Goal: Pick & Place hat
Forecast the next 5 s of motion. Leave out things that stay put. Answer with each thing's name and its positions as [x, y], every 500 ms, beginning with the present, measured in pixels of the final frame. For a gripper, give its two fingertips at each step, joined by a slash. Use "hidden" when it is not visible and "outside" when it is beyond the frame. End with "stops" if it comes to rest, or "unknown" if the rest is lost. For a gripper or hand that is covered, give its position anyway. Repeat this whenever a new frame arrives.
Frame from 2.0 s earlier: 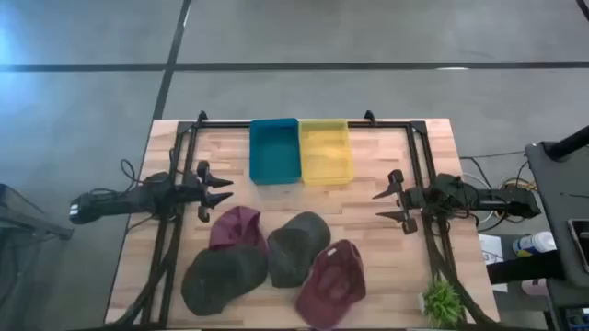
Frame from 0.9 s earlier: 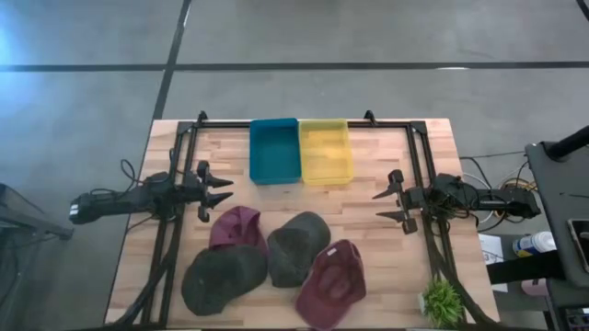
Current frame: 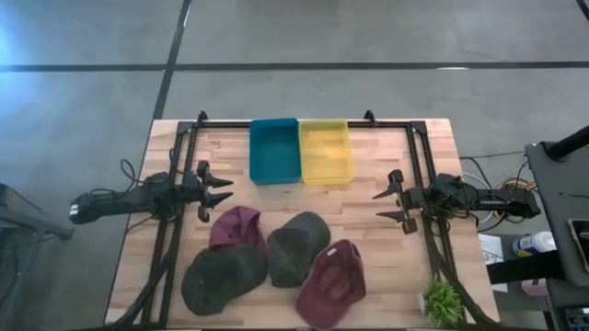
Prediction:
robot's left gripper: [234, 185]/[234, 194] [234, 185]/[234, 194] [234, 185]/[234, 194] [234, 185]/[234, 194] [234, 185]/[234, 194] [234, 185]/[234, 194] [233, 183]/[233, 192] [221, 160]/[218, 162] [219, 153]/[217, 153] [241, 187]/[241, 186] [258, 216]/[260, 221]
robot's right gripper: [376, 214]/[372, 200] [376, 214]/[372, 200] [376, 214]/[372, 200] [375, 210]/[372, 196] [394, 179]/[389, 169] [408, 165]/[400, 158] [387, 172]/[379, 171] [356, 192]/[355, 193] [340, 197]/[345, 192] [336, 219]/[340, 214] [324, 222]/[327, 217]

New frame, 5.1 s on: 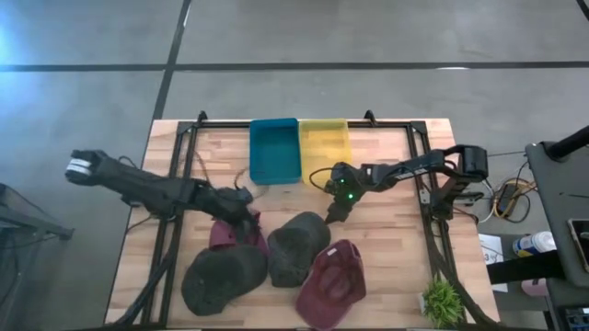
dark gray cap: [297, 248] [297, 248] [298, 250] [292, 238] [280, 172] [283, 184] [280, 199] [281, 197] [282, 193] [282, 197] [277, 206]
robot's left gripper: [258, 222]/[261, 228] [268, 236]/[270, 243] [277, 239]/[279, 246] [279, 226]/[282, 233] [244, 181]/[249, 189] [251, 170]/[257, 177] [275, 204]/[279, 213] [262, 183]/[266, 193] [222, 179]/[227, 187] [264, 189]/[268, 199] [282, 204]/[283, 215]
robot's right gripper: [324, 224]/[327, 219] [321, 235]/[325, 229] [314, 240]/[315, 235] [303, 231]/[303, 231] [302, 176]/[302, 176] [305, 193]/[304, 193] [298, 205]/[298, 205] [301, 198]/[301, 198] [301, 197]/[301, 196] [301, 198]/[301, 198] [292, 204]/[292, 204]

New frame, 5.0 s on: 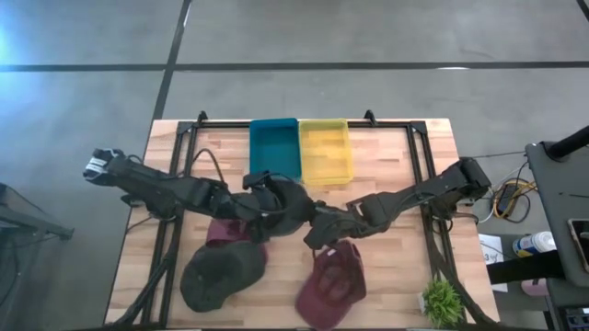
dark gray cap: [277, 206] [276, 210] [275, 212] [274, 212] [282, 214] [293, 218] [305, 223] [315, 223] [320, 221] [325, 220] [326, 219]
robot's left gripper: [282, 204]/[283, 215] [289, 206]/[289, 217] [271, 199]/[271, 210] [280, 204]/[282, 215] [289, 211]/[290, 221] [297, 216]/[298, 226] [301, 215]/[302, 224] [305, 214]/[305, 223] [288, 221]/[288, 230] [297, 216]/[298, 225] [312, 217]/[312, 226]
robot's right gripper: [292, 204]/[292, 204] [287, 211]/[286, 210] [287, 212]/[286, 211] [284, 210]/[282, 210] [291, 219]/[290, 218] [302, 222]/[300, 219] [314, 222]/[306, 214] [334, 219]/[324, 211] [353, 215]/[343, 205] [332, 236]/[330, 219] [327, 231]/[331, 218]

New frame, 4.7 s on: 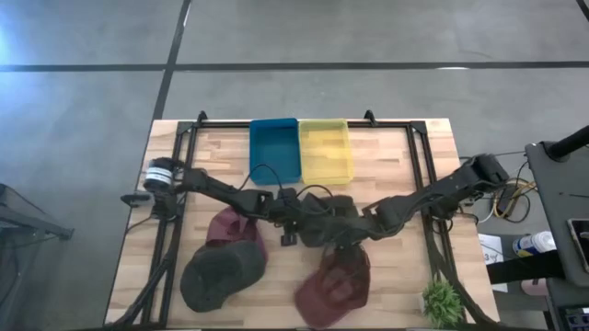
robot's left gripper: [304, 217]/[304, 226] [312, 214]/[313, 222] [298, 213]/[300, 222] [297, 219]/[300, 227] [294, 220]/[297, 227] [290, 227]/[294, 234] [291, 228]/[293, 236] [291, 217]/[294, 225] [292, 208]/[294, 216] [299, 211]/[301, 220] [296, 225]/[298, 234]
robot's right gripper: [325, 239]/[325, 223] [322, 218]/[328, 208] [314, 207]/[314, 207] [306, 204]/[306, 204] [303, 202]/[303, 202] [307, 205]/[307, 205] [305, 206]/[305, 206] [308, 233]/[308, 233] [317, 254]/[317, 254] [313, 244]/[313, 244] [309, 226]/[309, 226]

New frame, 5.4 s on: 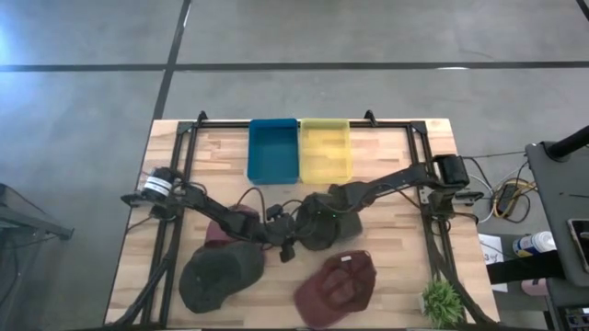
dark gray cap: [329, 222] [330, 223] [333, 226] [334, 227] [332, 227] [325, 231] [320, 235] [319, 236] [321, 235] [336, 226] [341, 222]
robot's left gripper: [298, 230]/[301, 239] [306, 225]/[309, 234] [313, 235]/[314, 244] [311, 220]/[312, 229] [306, 209]/[308, 218] [291, 223]/[294, 230] [306, 240]/[308, 248] [294, 255]/[294, 265] [303, 259]/[300, 268] [330, 242]/[329, 252] [310, 235]/[309, 244]
robot's right gripper: [320, 216]/[320, 216] [320, 219]/[320, 219] [327, 241]/[327, 241] [326, 233]/[326, 233] [337, 247]/[337, 247] [320, 229]/[320, 228] [320, 236]/[315, 228] [329, 259]/[326, 246] [322, 264]/[320, 251] [338, 266]/[335, 253] [333, 257]/[333, 244]

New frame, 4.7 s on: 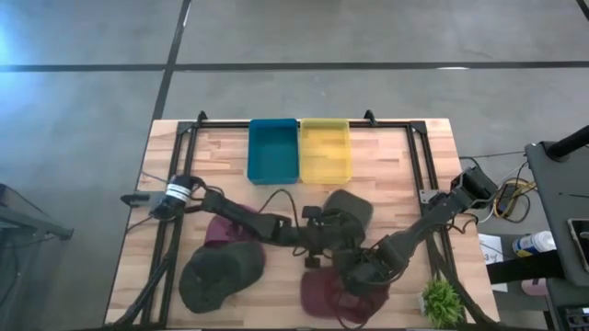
dark gray cap: [341, 222] [341, 221] [341, 220] [342, 216] [342, 208] [334, 193] [323, 148] [324, 138] [325, 143] [326, 149] [325, 150]
robot's left gripper: [331, 233]/[331, 242] [293, 238]/[293, 247] [276, 233]/[277, 242] [273, 236]/[274, 245] [275, 237]/[276, 246] [285, 236]/[286, 246] [279, 212]/[282, 223] [279, 183]/[284, 190] [278, 172]/[284, 179] stops
robot's right gripper: [339, 262]/[338, 249] [327, 258]/[329, 245] [325, 250]/[328, 239] [328, 237]/[330, 232] [329, 235]/[329, 235] [333, 186]/[333, 186] [326, 135]/[326, 135] [328, 133]/[328, 133] [327, 127]/[327, 127] [326, 130]/[326, 130] [324, 133]/[325, 133]

